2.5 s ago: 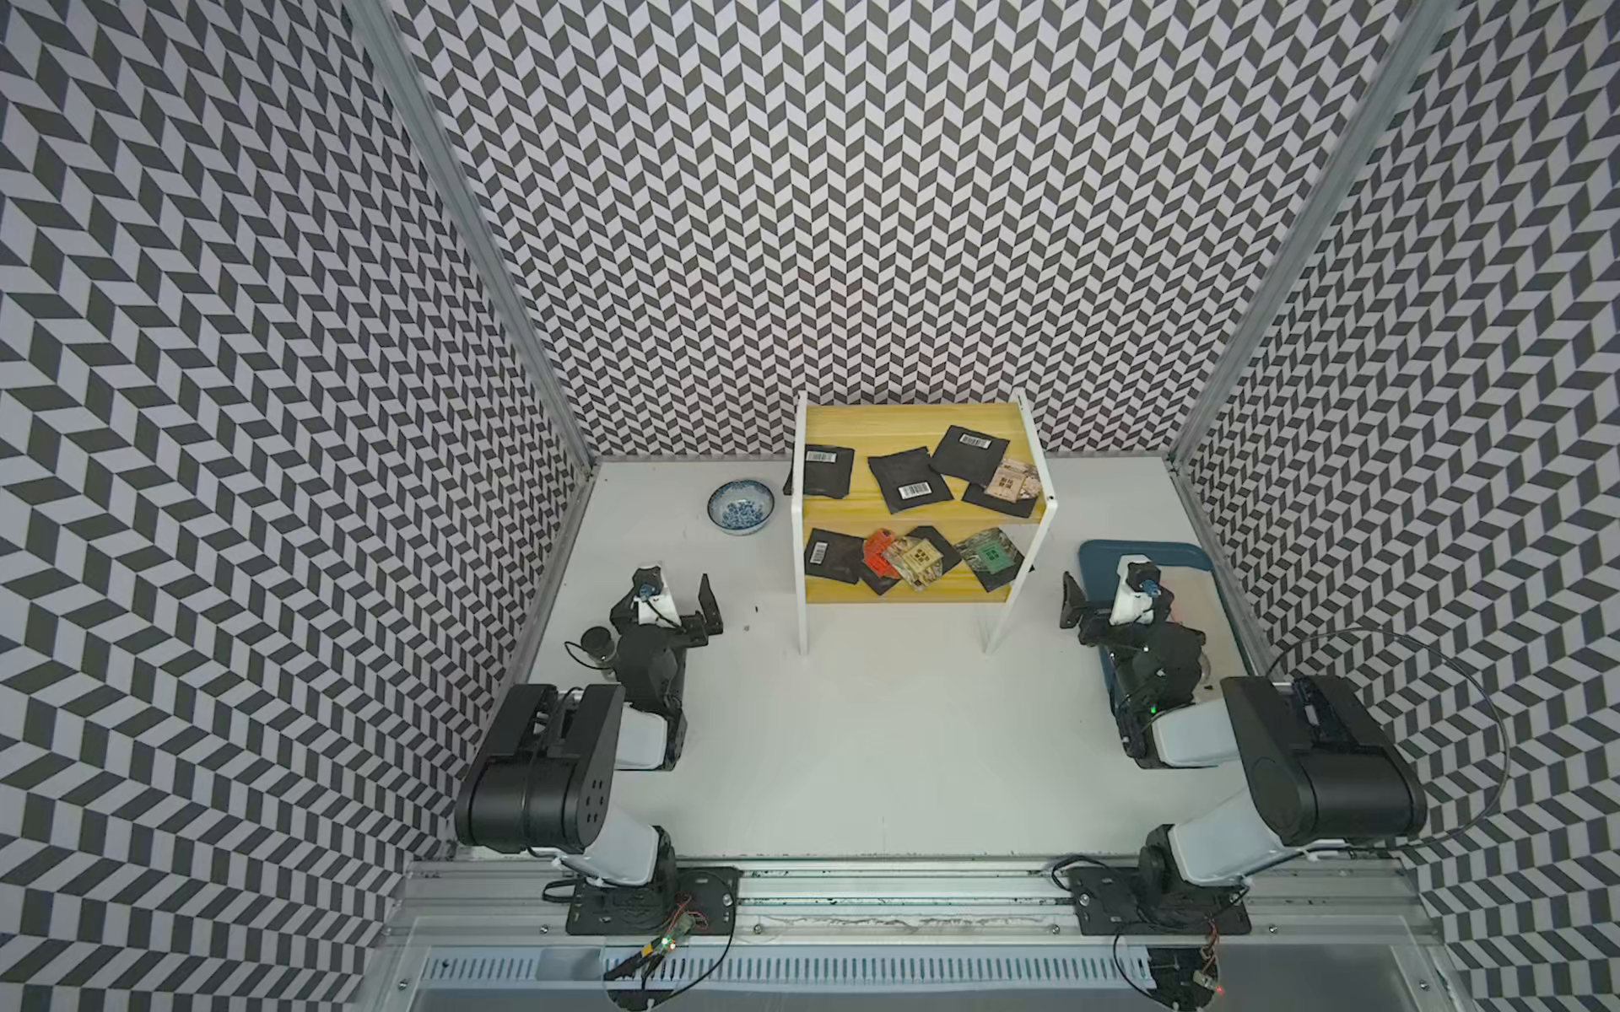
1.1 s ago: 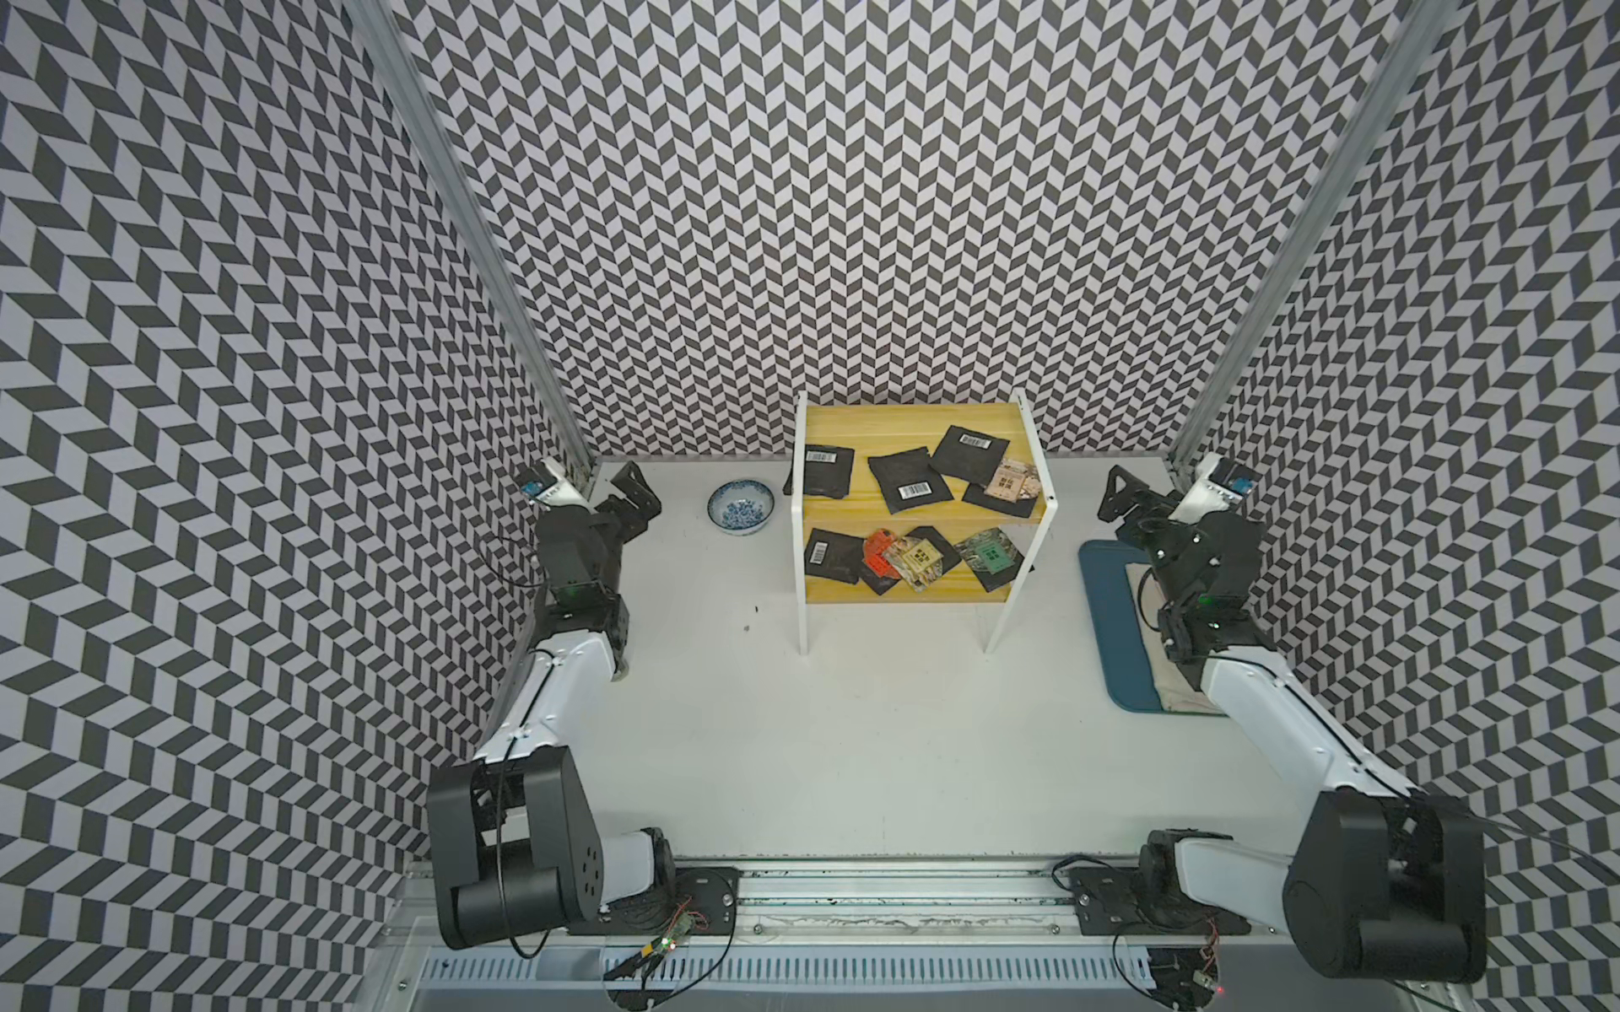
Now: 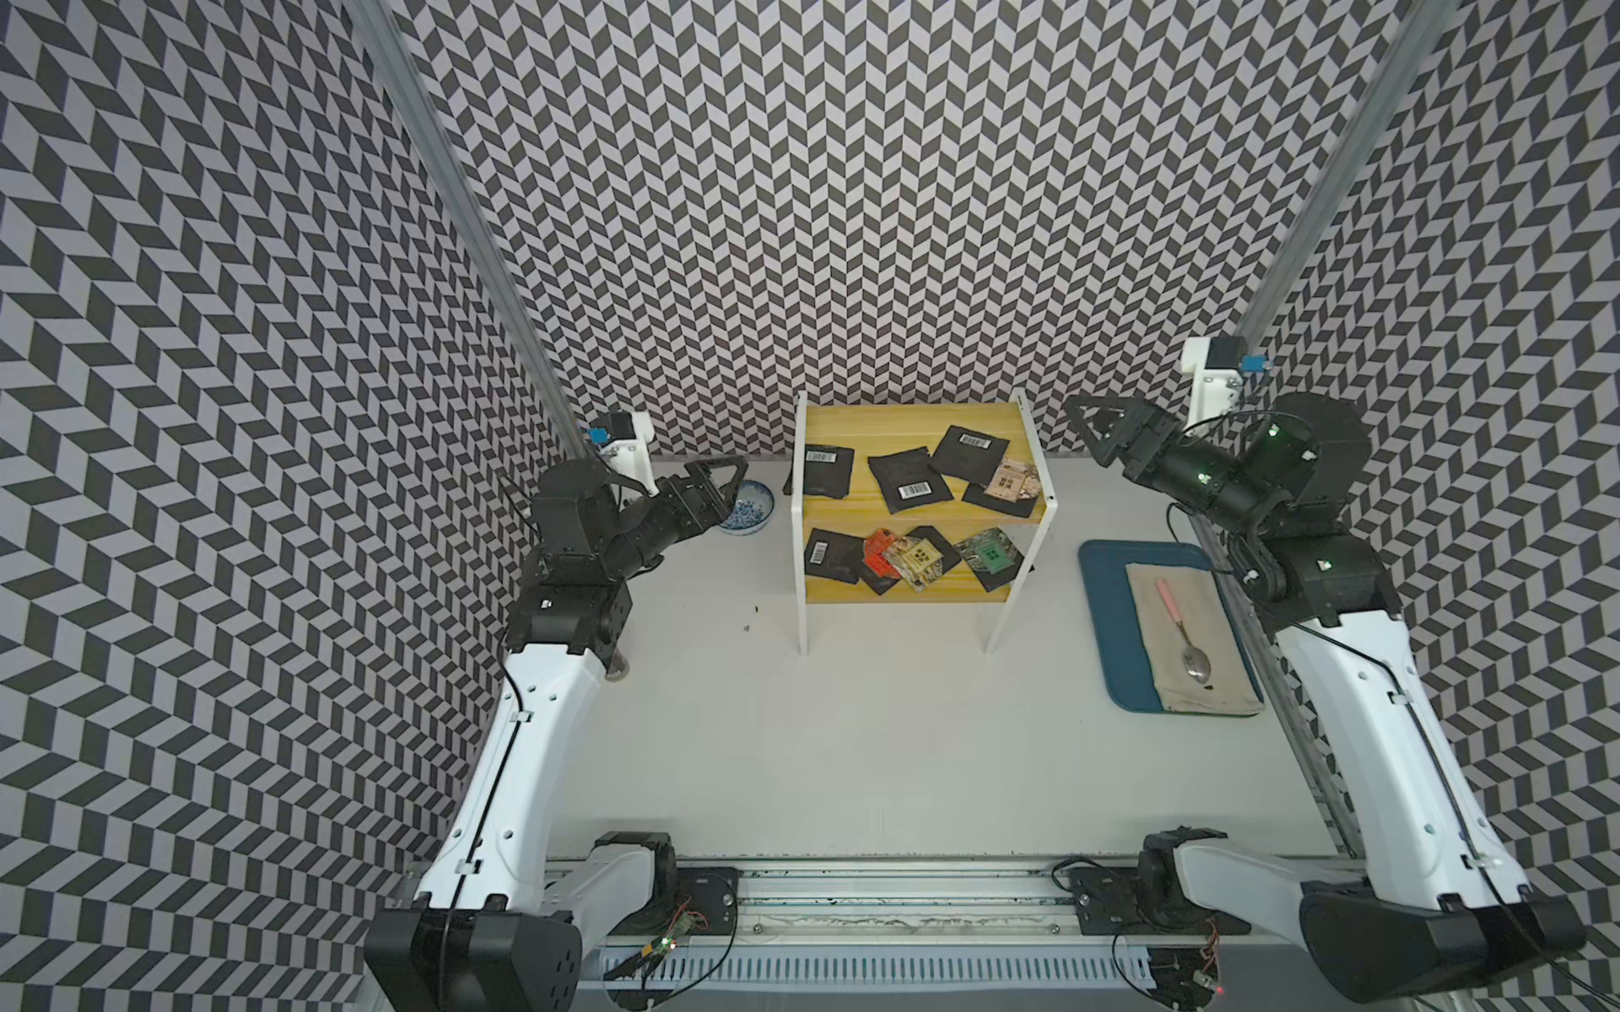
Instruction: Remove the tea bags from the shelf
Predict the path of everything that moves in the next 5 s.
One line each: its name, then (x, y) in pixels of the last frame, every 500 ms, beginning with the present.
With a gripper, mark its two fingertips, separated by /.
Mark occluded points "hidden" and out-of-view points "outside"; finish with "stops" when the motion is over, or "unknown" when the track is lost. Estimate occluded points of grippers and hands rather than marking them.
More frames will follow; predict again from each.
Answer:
black tea bag with barcode: (909, 478) (909, 478) (909, 478) (908, 480) (907, 482) (904, 491) (901, 503) (902, 522) (915, 577) (909, 660) (909, 660)
robot's left gripper: (707, 479)/(744, 462) (723, 496)/(760, 481) (731, 513)/(767, 497) (731, 518)/(767, 502) (733, 526)/(769, 510) (734, 532)/(769, 515) (736, 544)/(769, 524) (736, 542)/(769, 522) (732, 539)/(766, 520) (727, 541)/(763, 525) (730, 576)/(767, 559)
robot's right gripper: (1067, 402)/(1094, 416) (934, 436)/(974, 436) (873, 480)/(927, 462) (855, 496)/(913, 465) (851, 514)/(908, 478) (859, 533)/(910, 498) (885, 524)/(911, 506) (893, 528)/(906, 518) (921, 531)/(931, 523) (898, 639)/(932, 612) (912, 693)/(956, 670)

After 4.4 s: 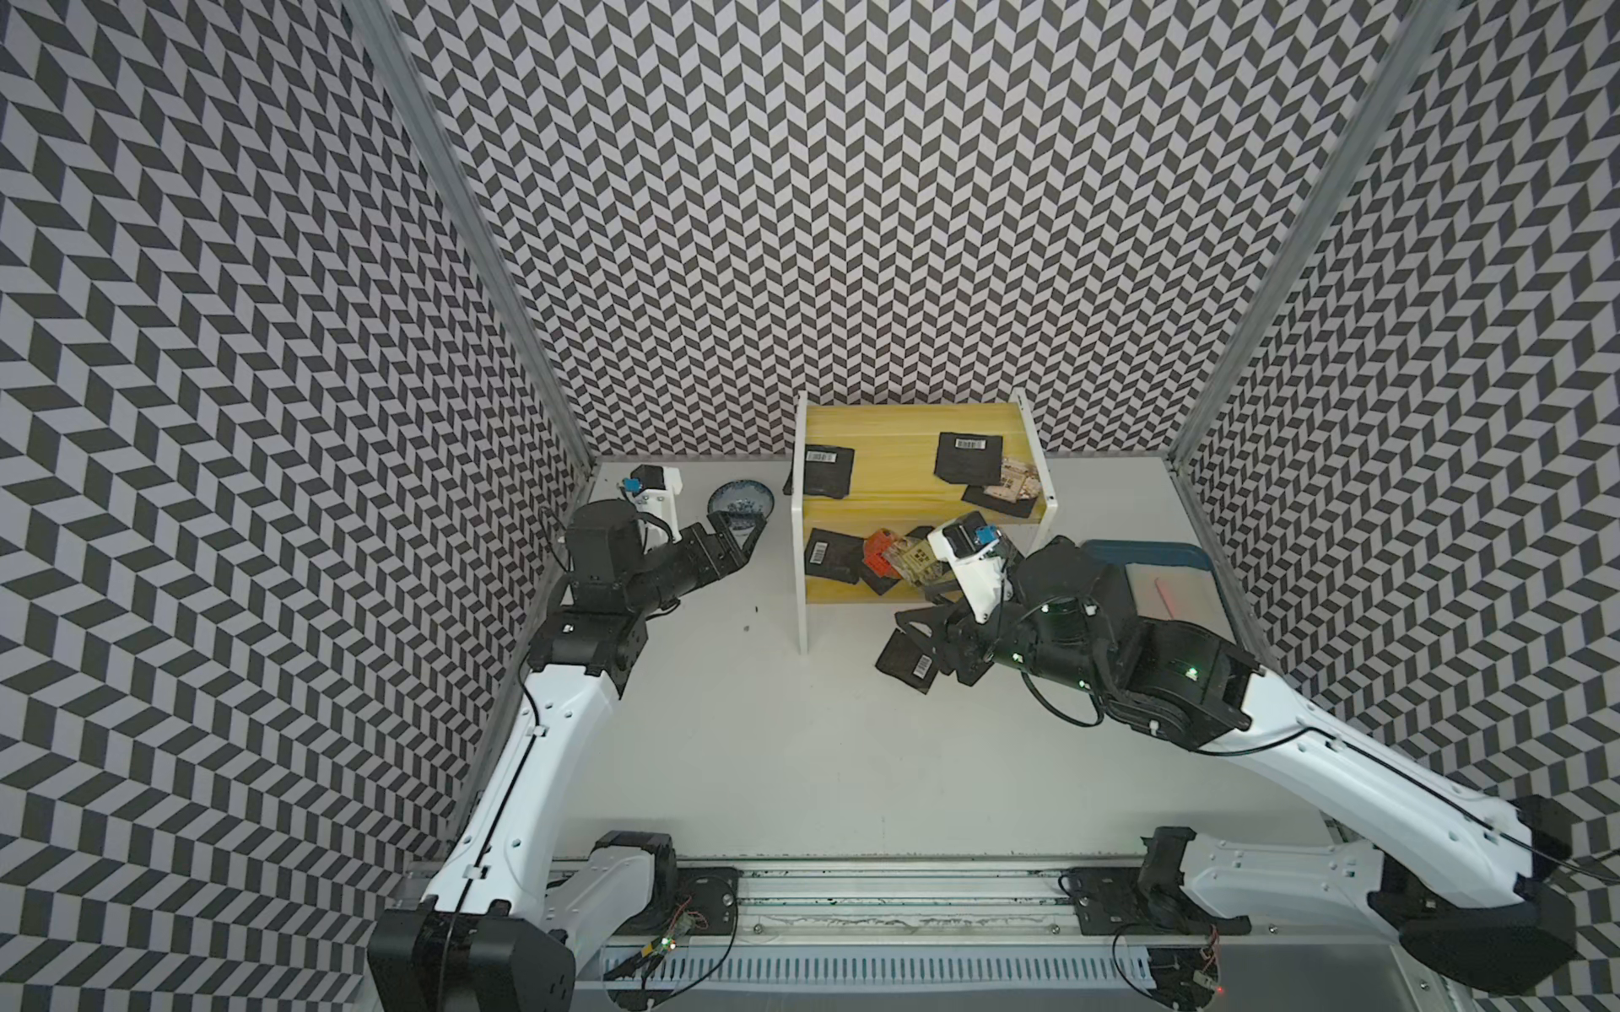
black tea bag with barcode: (909, 660) (909, 660) (909, 660) (909, 660) (909, 660) (901, 659) (894, 676) (885, 705) stops
robot's left gripper: (728, 537)/(764, 520) (730, 572)/(767, 556) (730, 581)/(767, 565) (731, 583)/(767, 567) (732, 585)/(768, 568) (732, 589)/(768, 572) (732, 596)/(769, 579) (732, 598)/(768, 581) (732, 598)/(768, 580) (728, 570)/(766, 554) (731, 565)/(766, 551)
robot's right gripper: (898, 616)/(926, 593) (908, 698)/(951, 672) (910, 682)/(956, 665) (906, 681)/(947, 669) (899, 669)/(938, 657) (895, 666)/(927, 658) (876, 723)/(905, 705) (860, 761)/(884, 738) (847, 718)/(879, 688) (843, 609)/(889, 578) (851, 466)/(901, 446)

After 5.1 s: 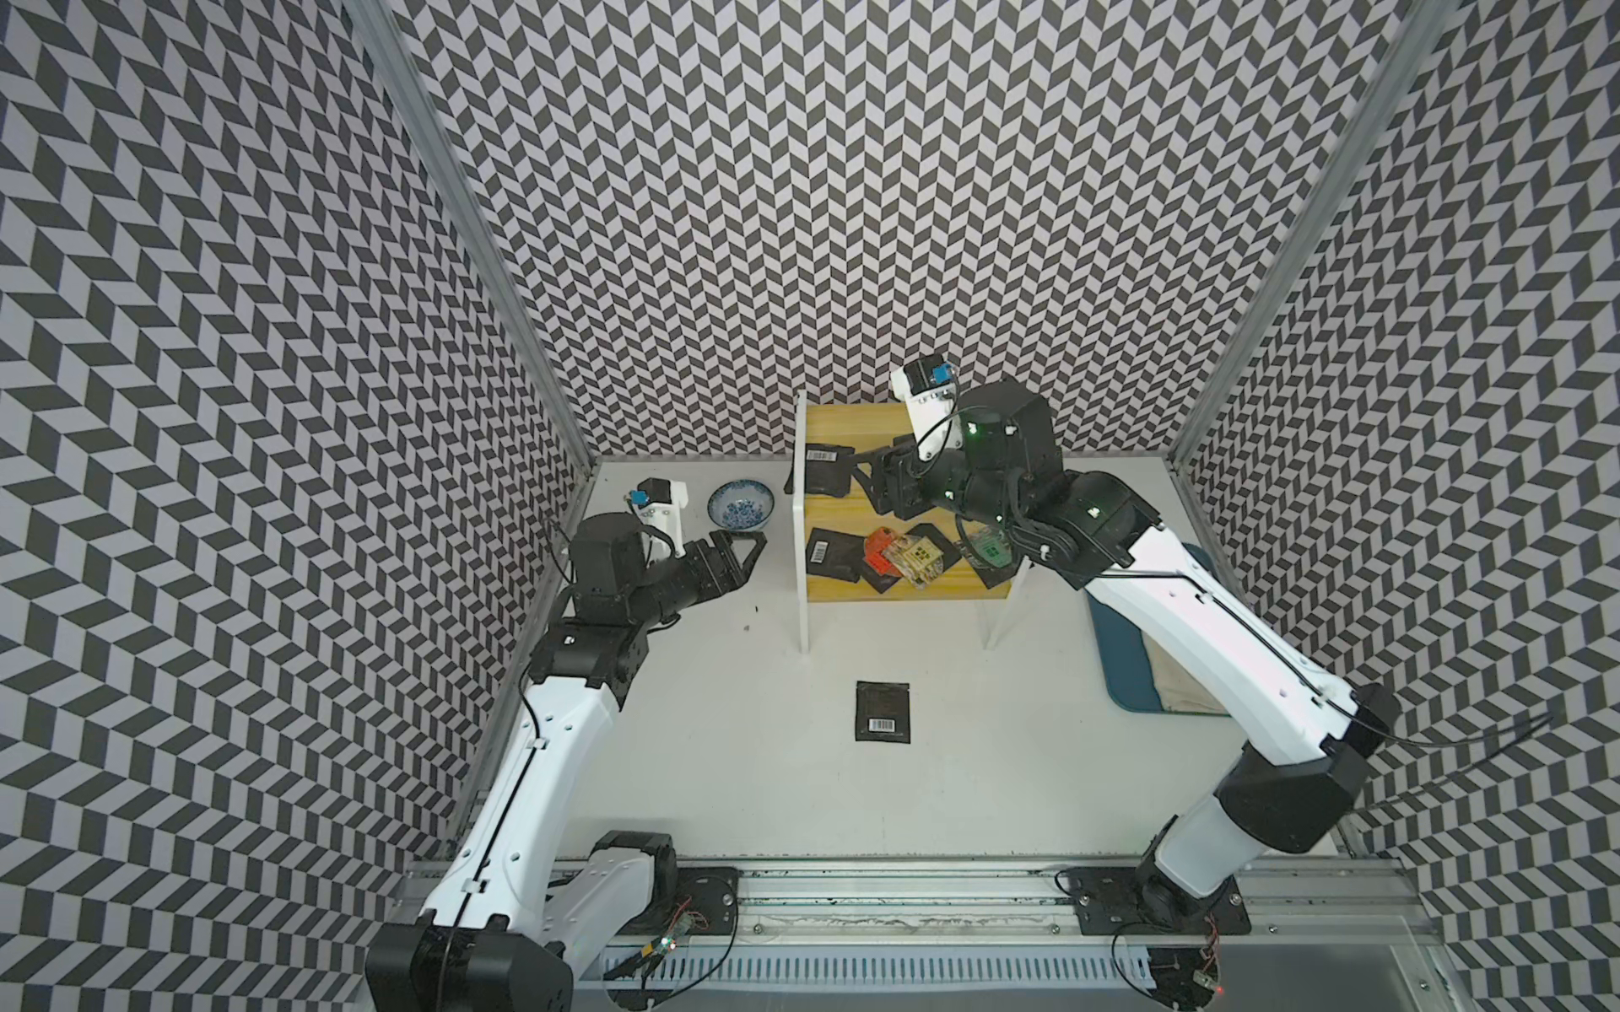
black tea bag with barcode: (820, 471) (820, 471) (815, 471) (802, 471) (777, 466) (721, 478) (762, 603) (802, 698) (813, 706) (818, 719) (820, 724)
robot's left gripper: (731, 551)/(764, 538) (738, 486)/(760, 471) (761, 483)/(780, 469) (774, 484)/(783, 478) (756, 478)/(756, 478) (706, 493)/(706, 493) (746, 619)/(746, 619) (785, 704)/(785, 704) (797, 712)/(797, 712) (789, 721)/(801, 711) (779, 717)/(795, 705)
robot's right gripper: (850, 461)/(893, 445) (861, 450)/(882, 442) (848, 460)/(870, 450) (834, 466)/(856, 456) (847, 469)/(870, 458) (892, 482)/(919, 471) (924, 516)/(952, 502) (925, 537)/(952, 522) (930, 537)/(957, 521) (928, 535)/(955, 519) (926, 527)/(959, 508)

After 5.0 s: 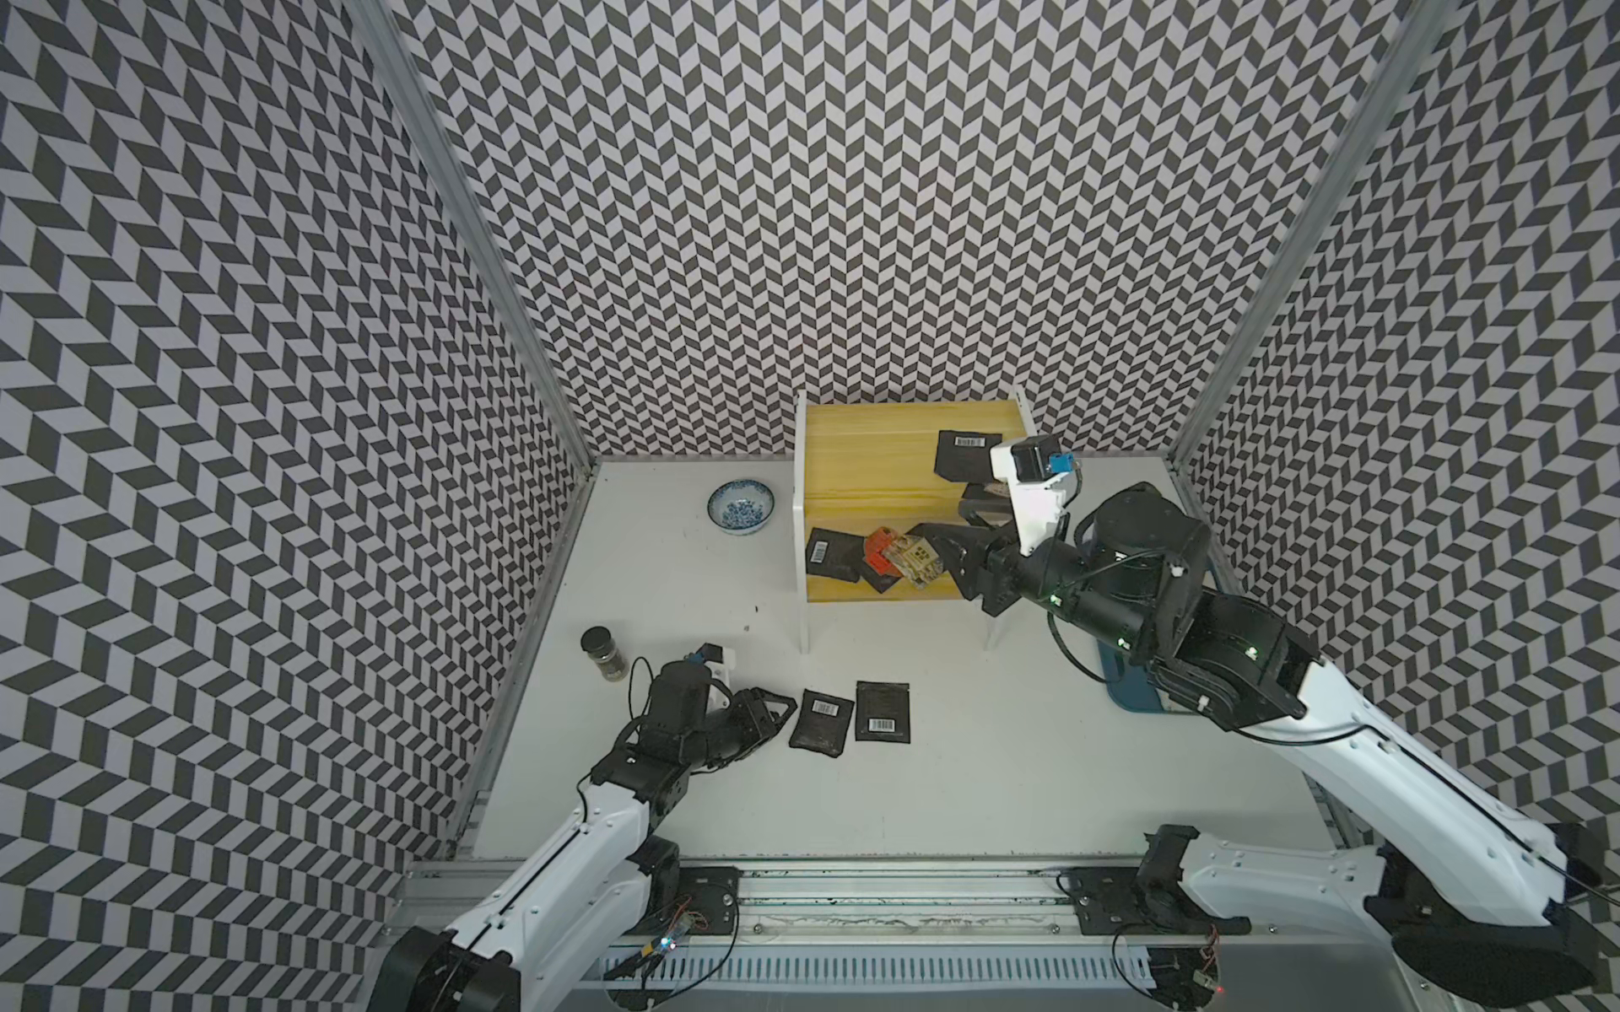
black tea bag with green label: (969, 458) (969, 458) (969, 458) (969, 458) (960, 458) (954, 464) (952, 474) (950, 482) (945, 485) (940, 488) hidden
robot's left gripper: (779, 717)/(795, 705) (774, 612)/(794, 604) (779, 547)/(802, 541) (787, 479)/(816, 472) (785, 480)/(815, 472) (787, 489)/(815, 482) (791, 488)/(815, 482) (799, 482)/(814, 479) stops
robot's right gripper: (926, 527)/(959, 508) (975, 444)/(1016, 435) (956, 399)/(1003, 400) (957, 416)/(1006, 418) (935, 438)/(984, 438) (887, 458)/(935, 452) (887, 483)/(940, 463) (899, 499)/(954, 468) (895, 539)/(945, 498) (918, 523)/(936, 507) (929, 502)/(931, 501)

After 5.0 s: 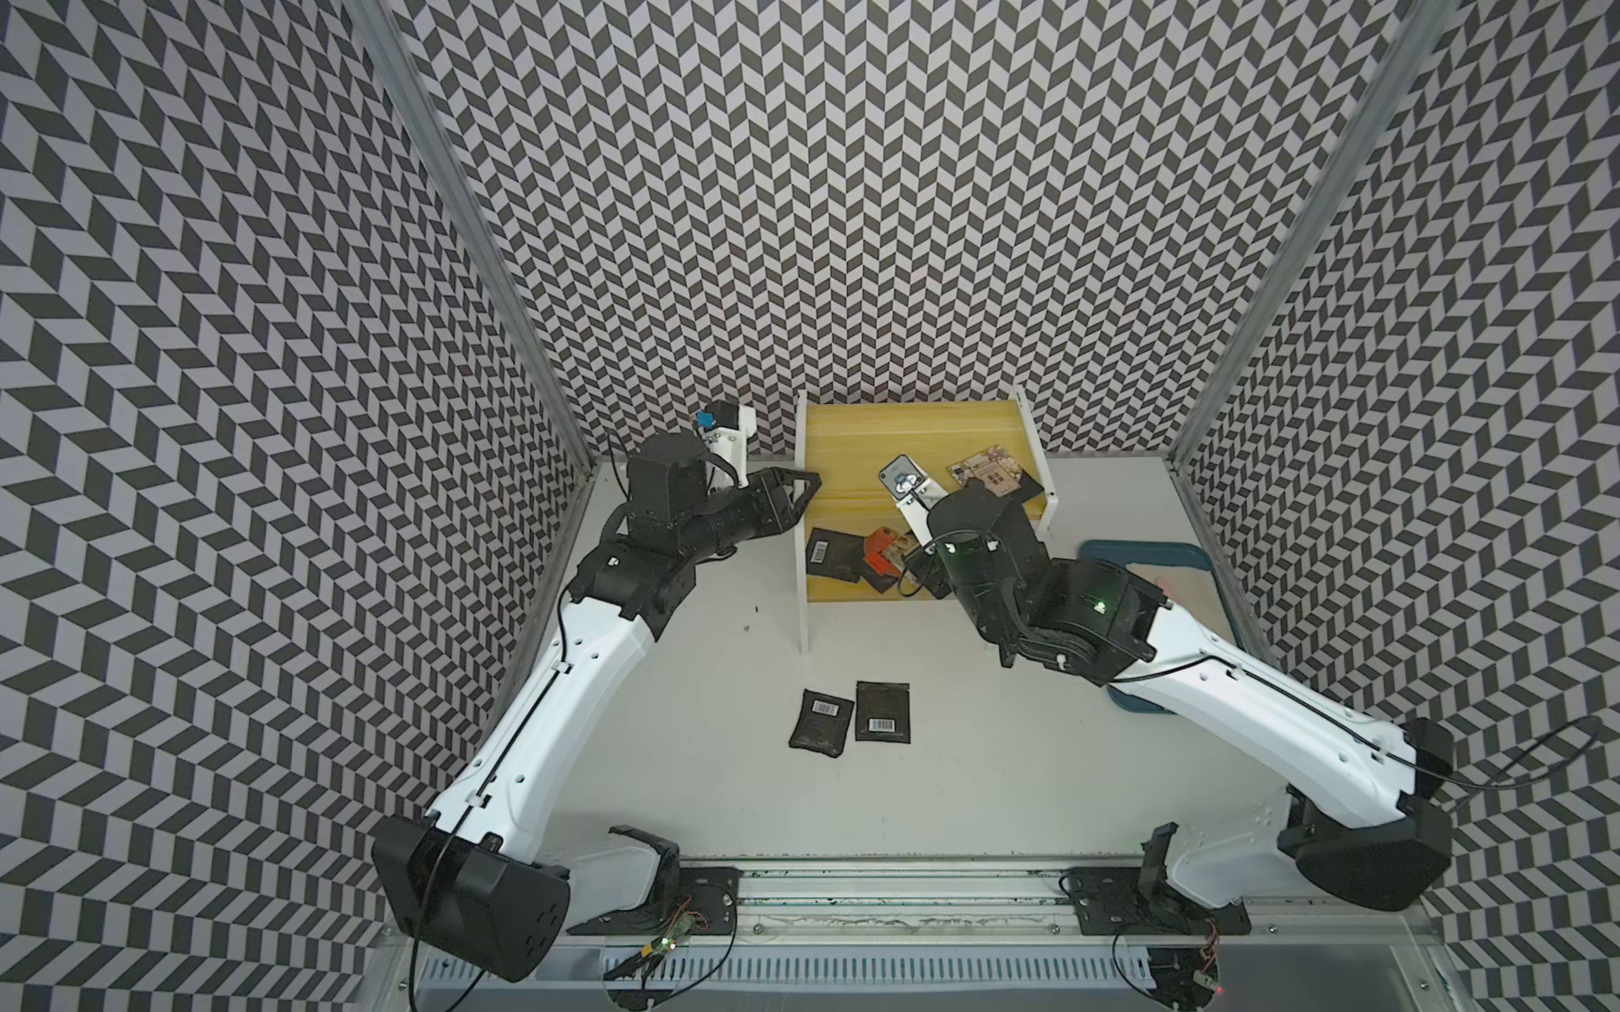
black tea bag with green label: hidden (972, 670) (972, 670) (972, 670) (972, 670) (972, 670) hidden hidden hidden (957, 711) (957, 711)
robot's right gripper: (929, 502)/(931, 501) (919, 495)/(929, 488) (958, 573)/(1008, 550) (973, 676)/(1018, 664) (954, 689)/(1000, 677) (947, 690)/(991, 679) (946, 692)/(982, 683) (954, 691)/(962, 690) (952, 725)/(953, 724) (931, 728)/(936, 728) (927, 703)/(950, 699)

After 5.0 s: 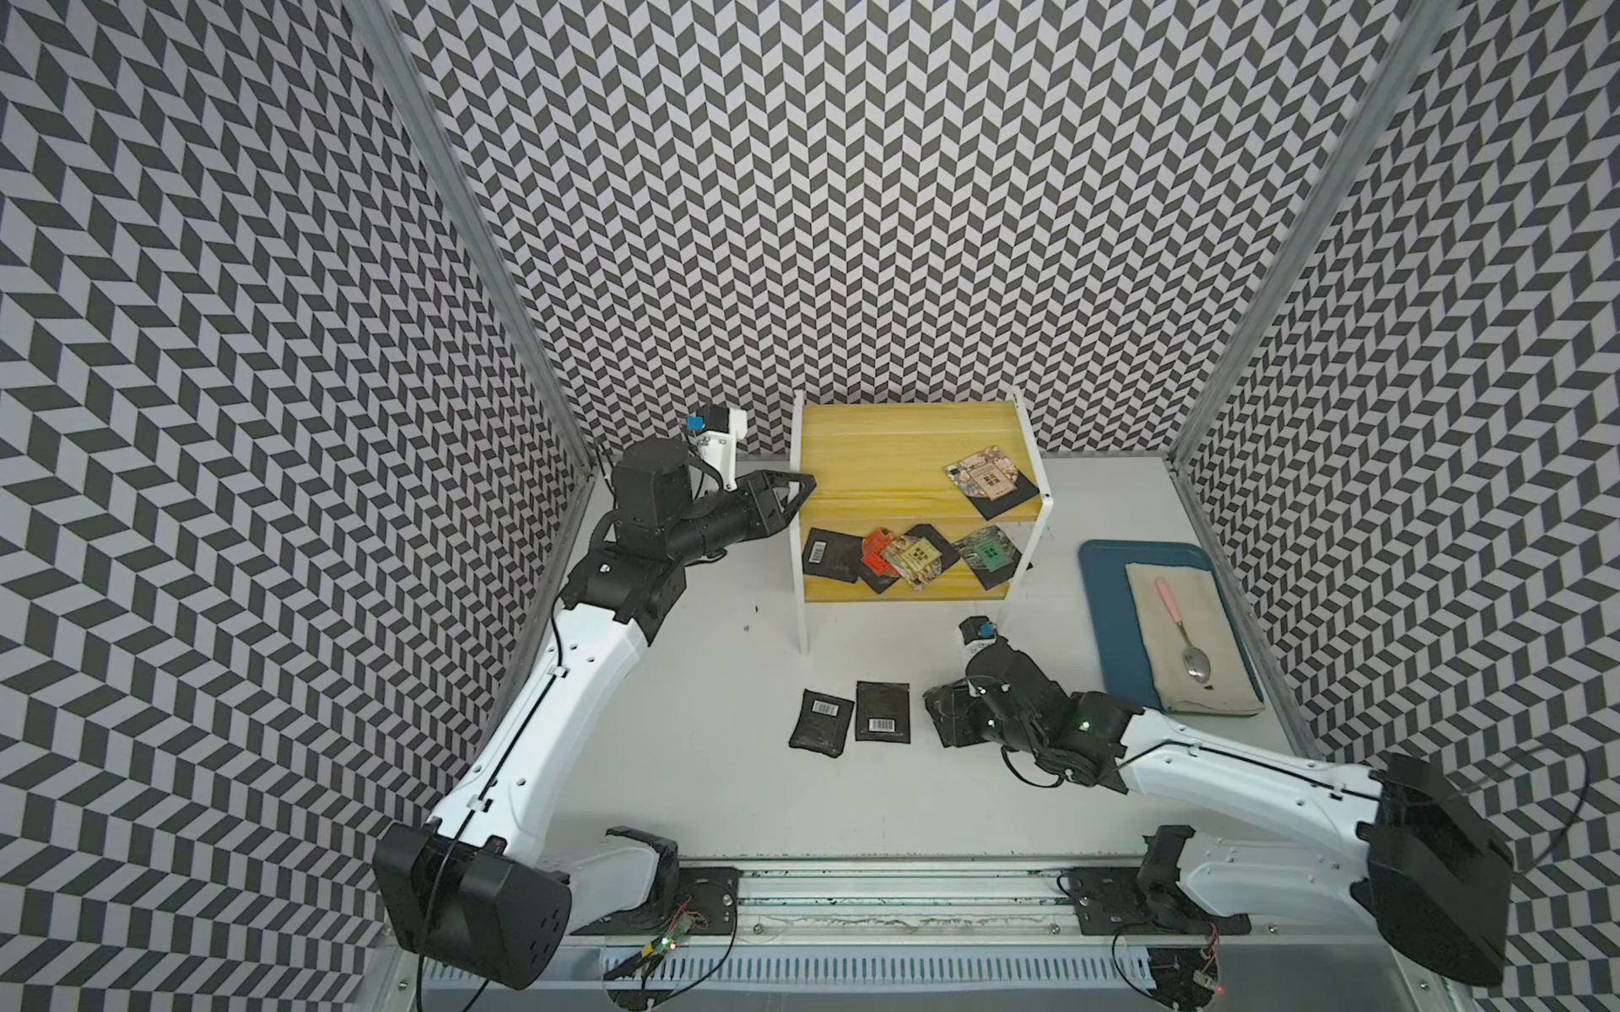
black tea bag with beige label: (992, 481) (992, 481) (992, 481) (992, 481) (992, 481) (992, 481) (990, 481) (990, 484) (990, 491) (990, 521) (987, 622)
robot's right gripper: (927, 703)/(950, 699) (941, 624)/(979, 609) (974, 575)/(1033, 534) (1001, 557)/(1057, 503) (977, 545)/(1017, 484) (969, 538)/(1004, 479) (974, 523)/(992, 491) (977, 518)/(981, 512) (985, 518)/(986, 517) (1022, 526)/(1023, 525) (1013, 617)/(1014, 616)

